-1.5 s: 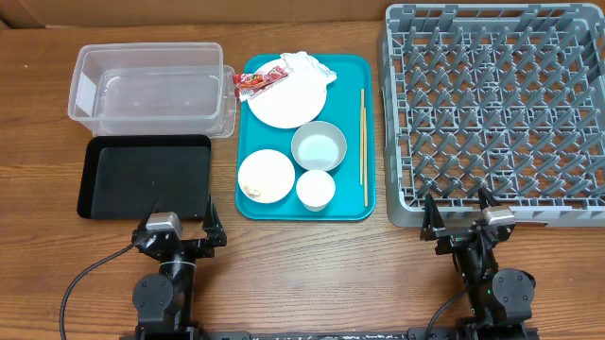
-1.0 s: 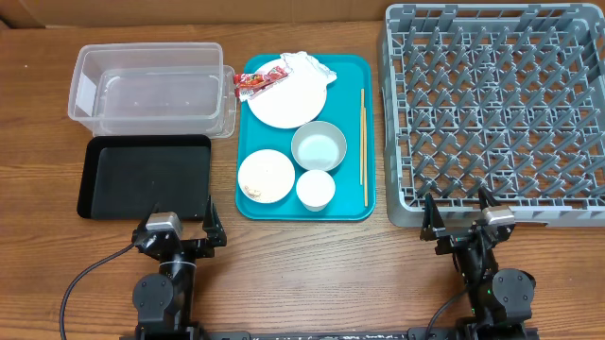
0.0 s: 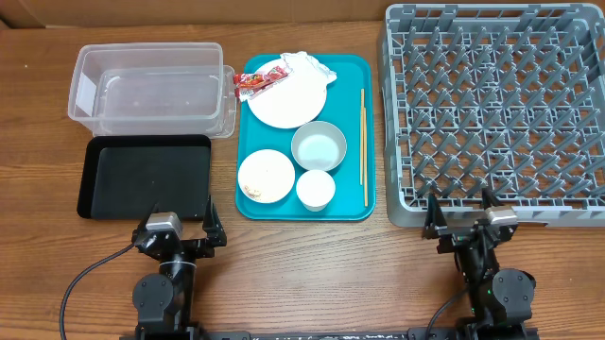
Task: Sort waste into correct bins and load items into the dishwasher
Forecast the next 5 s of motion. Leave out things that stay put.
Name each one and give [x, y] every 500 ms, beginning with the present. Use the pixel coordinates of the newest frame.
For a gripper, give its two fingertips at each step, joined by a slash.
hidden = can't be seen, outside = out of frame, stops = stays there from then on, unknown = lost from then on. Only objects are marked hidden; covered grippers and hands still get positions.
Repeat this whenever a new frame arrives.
crumpled white napkin: [303, 77] [303, 77] [303, 77] [303, 77] [303, 77] [303, 77] [303, 77] [304, 78] [304, 81] [301, 78] [297, 66]
robot's left gripper: [161, 203]/[210, 198] [162, 202]/[210, 197] [155, 189]/[210, 191] [151, 127]/[210, 135] [209, 47]/[261, 58] [260, 51]/[300, 65] [272, 68]/[306, 86] [273, 73]/[307, 90] [285, 84]/[307, 96] [295, 91]/[296, 91] [295, 64]/[295, 64]
robot's right gripper: [433, 193]/[483, 188] [440, 189]/[491, 187] [446, 185]/[502, 178] [454, 152]/[516, 144] [437, 122]/[494, 116] [406, 134]/[453, 128] [403, 140]/[448, 134] stops

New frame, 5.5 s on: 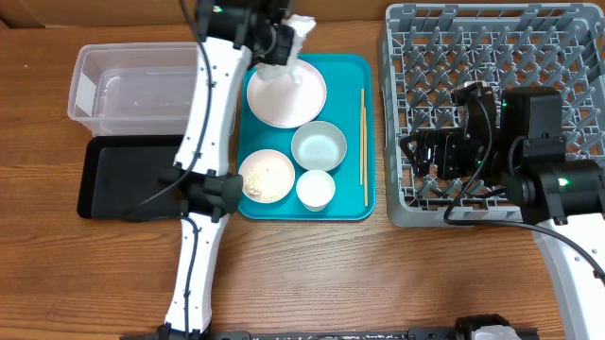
red snack wrapper: hidden [170, 69] hidden [141, 97] [141, 97] [141, 97] hidden [141, 97] stops
crumpled white napkin: [285, 49] [200, 53] [193, 69] [190, 83] [190, 86] [190, 86] hidden [190, 86] stops
robot's left gripper: [275, 52]/[275, 52] [196, 57]/[196, 57] [185, 67]/[185, 67] [164, 61]/[202, 77] [125, 31]/[179, 42] [144, 27]/[199, 24] [217, 108]/[271, 104] [265, 149]/[290, 143] [282, 158]/[297, 156] [281, 171]/[295, 171] [290, 176]/[299, 177]

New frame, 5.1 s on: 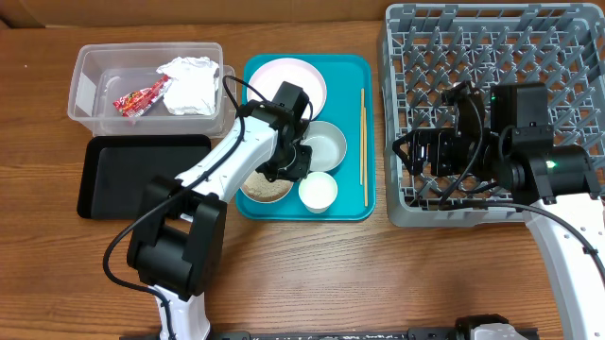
pale pink bowl: [266, 176] [265, 176] [263, 175] [261, 176] [250, 166] [226, 156] [196, 159] [180, 167] [158, 154] [151, 143] [149, 149]
rice: [266, 181] [265, 181] [263, 181] [260, 181] [248, 169] [222, 161] [188, 166] [167, 183] [153, 191] stops
robot's left gripper: [290, 176]/[298, 177] [289, 177]/[296, 178] [287, 180]/[292, 181] [286, 183]/[286, 183] [282, 160]/[282, 160] [242, 152]/[242, 152] [210, 152]/[210, 151] [181, 160]/[181, 160] [153, 149]/[153, 149] [140, 138]/[140, 138] [132, 140]/[132, 140]

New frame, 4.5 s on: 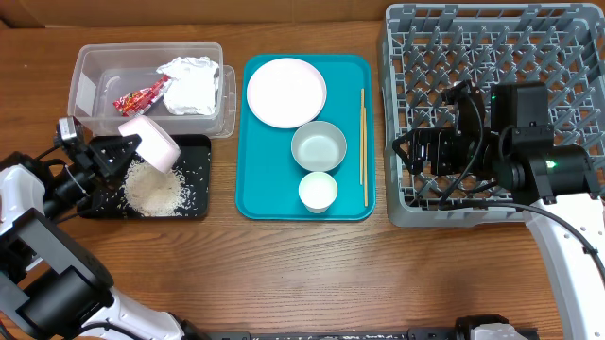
pale pink bowl: [150, 143] [148, 150] [147, 156] [175, 160] [248, 160] [265, 166] stops
robot's left gripper: [140, 138]/[140, 138] [132, 140]/[132, 140] [134, 149]/[134, 148] [170, 132]/[170, 132] [280, 151]/[281, 151] [282, 171]/[289, 172] [286, 146]/[312, 153] [293, 174]/[312, 182] [301, 179]/[312, 184] [305, 179]/[313, 183] [309, 185]/[309, 185]

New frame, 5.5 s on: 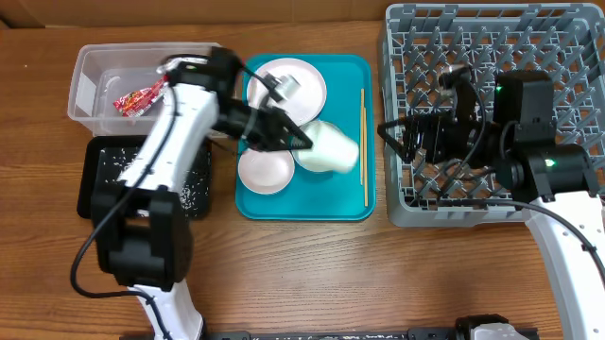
white cup: [331, 149] [326, 121] [334, 115] [342, 109] [361, 111] [422, 146] [431, 171] [429, 188] stops
robot's left gripper: [311, 142]/[311, 142] [312, 122]/[312, 122] [312, 120]/[312, 120] [312, 121]/[312, 118] [312, 123]/[312, 118] [304, 131]/[312, 128] [291, 139]/[305, 138] [290, 140]/[304, 138] [282, 123]/[297, 121] [202, 77]/[248, 75] [176, 78]/[229, 77]
robot's right gripper: [378, 128]/[412, 122] [347, 119]/[361, 110] [324, 130]/[334, 119] [323, 128]/[332, 119] [378, 115]/[391, 118] [431, 147]/[461, 157] [423, 168]/[455, 177] [418, 172]/[458, 183] [413, 127]/[451, 136] [334, 123]/[363, 124] [340, 144]/[355, 142]

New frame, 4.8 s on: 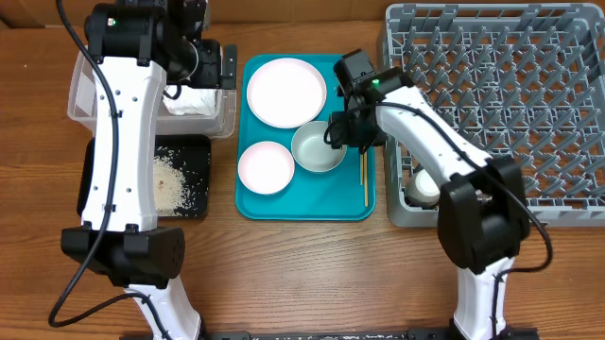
grey bowl: [319, 146] [319, 146] [328, 149] [376, 21] [411, 16] [446, 12] [444, 22] [432, 31] [422, 38] [411, 59] [406, 65]
robot's right gripper: [336, 143]/[360, 141] [342, 151]/[355, 149] [355, 144]/[355, 144] [434, 13]/[434, 13] outside [474, 4]/[474, 4] [458, 24]/[458, 24] [448, 27]/[450, 26] [428, 32]/[443, 26] [392, 40]/[416, 28] [357, 49]/[389, 35]

